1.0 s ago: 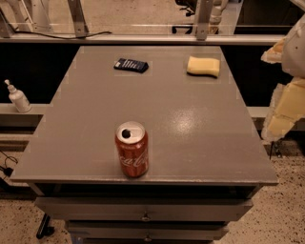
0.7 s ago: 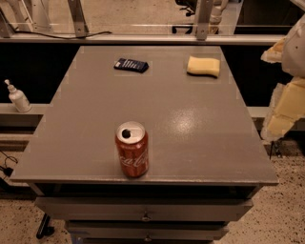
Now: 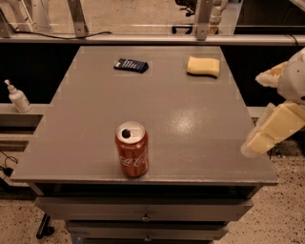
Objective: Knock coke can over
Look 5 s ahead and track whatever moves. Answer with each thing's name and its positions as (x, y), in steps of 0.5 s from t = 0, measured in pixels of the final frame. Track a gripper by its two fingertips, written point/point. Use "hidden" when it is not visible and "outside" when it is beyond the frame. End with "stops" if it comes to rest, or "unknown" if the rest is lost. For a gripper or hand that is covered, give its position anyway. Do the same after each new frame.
red Coca-Cola can: (132, 150) (132, 150) (132, 150) (132, 150) (132, 150) (132, 150) (132, 150) (132, 150) (132, 150) (128, 146) (116, 136)
robot gripper: (257, 79)/(245, 152) (240, 89)/(219, 156) (216, 93)/(192, 156) (212, 87)/(191, 154) (201, 88)/(188, 163) (182, 97)/(179, 180) (164, 108)/(166, 193) (150, 116)/(151, 199) (142, 116)/(137, 196) (130, 104)/(119, 180) (113, 86)/(96, 158)

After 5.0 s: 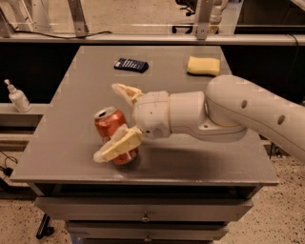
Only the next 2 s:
red Coca-Cola can: (116, 136) (102, 127) (99, 122) stops
robot gripper: (113, 86)/(96, 158) (97, 59)/(73, 127) (93, 46)/(68, 113) (114, 50)/(93, 116) (139, 51)/(124, 116)

